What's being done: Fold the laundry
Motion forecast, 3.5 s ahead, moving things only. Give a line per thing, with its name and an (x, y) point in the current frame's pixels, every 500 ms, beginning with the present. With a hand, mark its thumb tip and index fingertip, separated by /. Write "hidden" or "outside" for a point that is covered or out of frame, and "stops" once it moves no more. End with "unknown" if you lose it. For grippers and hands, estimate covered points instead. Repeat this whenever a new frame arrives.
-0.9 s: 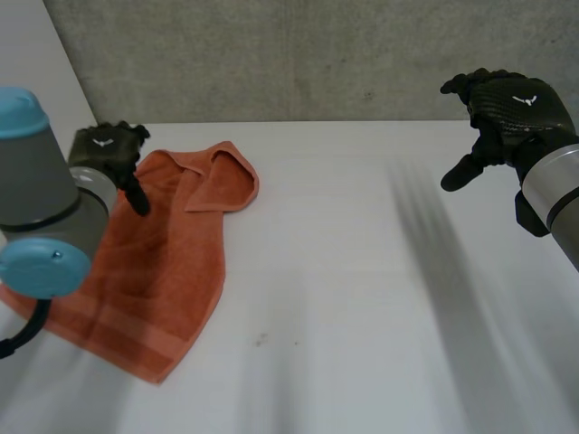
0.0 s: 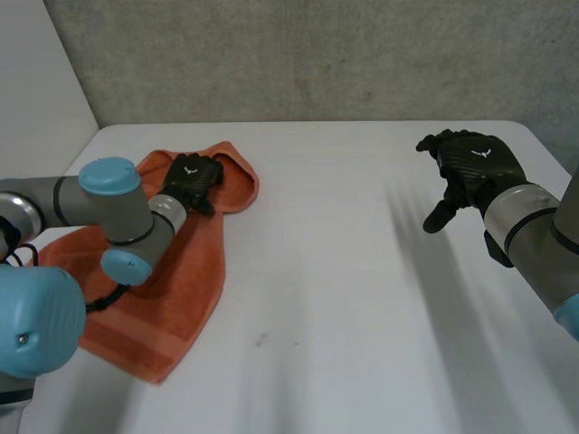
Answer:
orange towel: (145, 261) (148, 232) (163, 199) (227, 154) (332, 104) (323, 228) (318, 303) (318, 303)
left hand: (211, 212)/(221, 175) outside outside outside (98, 44)/(89, 26) (148, 174)/(155, 111) (220, 297)/(246, 219) (283, 364)/(323, 304)
right hand: (428, 229)/(419, 148) (418, 221)/(413, 142) (331, 261)/(336, 181) (263, 260)/(273, 192) (400, 93)/(390, 59) (381, 205)/(361, 140) (403, 285)/(376, 205) (451, 305)/(425, 230)

